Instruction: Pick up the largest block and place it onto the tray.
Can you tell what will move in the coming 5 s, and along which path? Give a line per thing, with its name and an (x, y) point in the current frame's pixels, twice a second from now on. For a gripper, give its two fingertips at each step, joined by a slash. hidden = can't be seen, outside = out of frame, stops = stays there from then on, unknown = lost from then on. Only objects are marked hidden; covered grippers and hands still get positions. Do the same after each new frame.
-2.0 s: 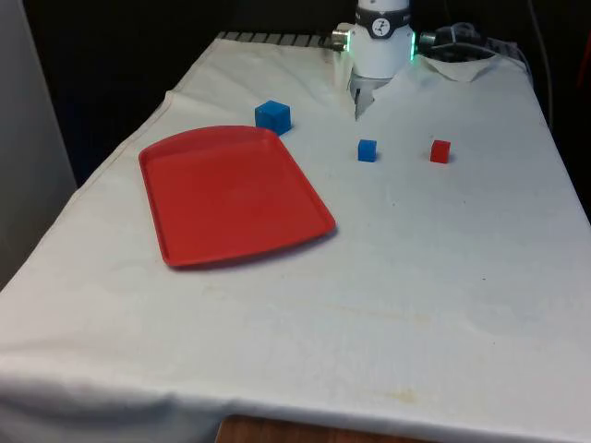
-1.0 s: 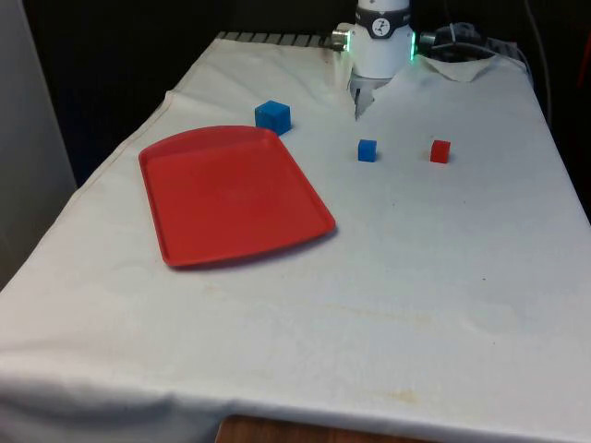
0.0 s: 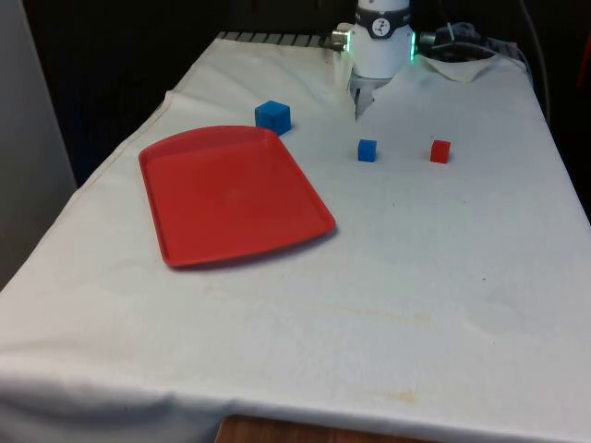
black two-finger gripper: (254, 12)/(317, 11) (250, 30)/(309, 31) (249, 51)/(306, 55) (242, 63)/(297, 69) (231, 69)/(283, 78) (235, 77)/(285, 87) (243, 85)/(290, 95) (251, 93)/(295, 104) (250, 100)/(293, 110) (249, 108)/(290, 116) (249, 113)/(286, 121)

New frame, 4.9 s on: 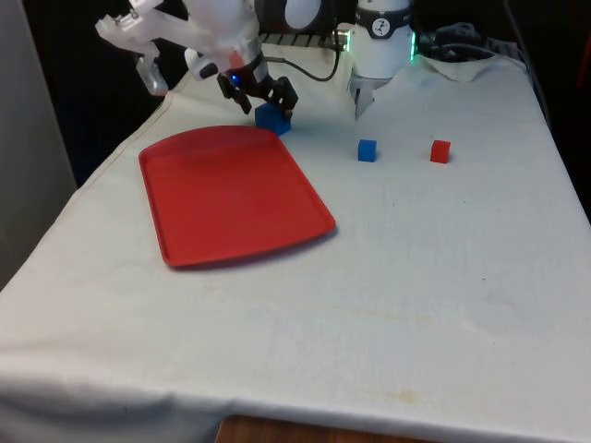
large blue cube: (272, 118) (268, 118) (266, 113) (262, 103) (255, 95) (247, 90) (249, 92) (253, 96) (257, 100) (254, 110) (247, 132)
black two-finger gripper: (248, 113)/(287, 121) (253, 111)/(280, 122) (250, 104)/(278, 115) (246, 95)/(275, 106) (239, 87)/(269, 100) (230, 81)/(261, 95) (231, 82)/(263, 97) (235, 86)/(268, 100) (239, 90)/(273, 103) (236, 99)/(270, 114) (231, 120)/(264, 138)

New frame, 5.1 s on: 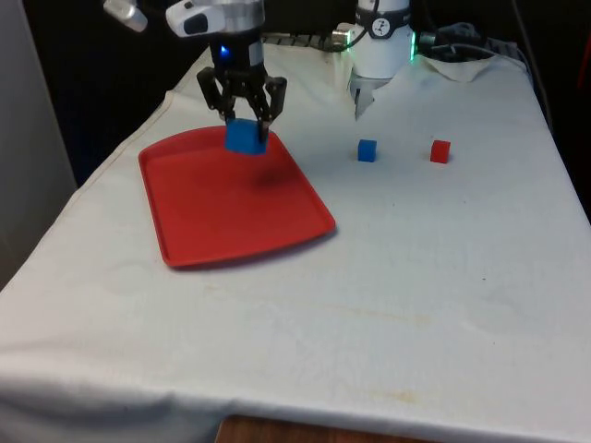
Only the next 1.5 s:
large blue cube: (246, 137) (245, 159) (244, 176) (244, 183)
black two-finger gripper: (230, 125)/(262, 143) (229, 147)/(262, 164) (226, 160)/(264, 175) (219, 159)/(269, 168)

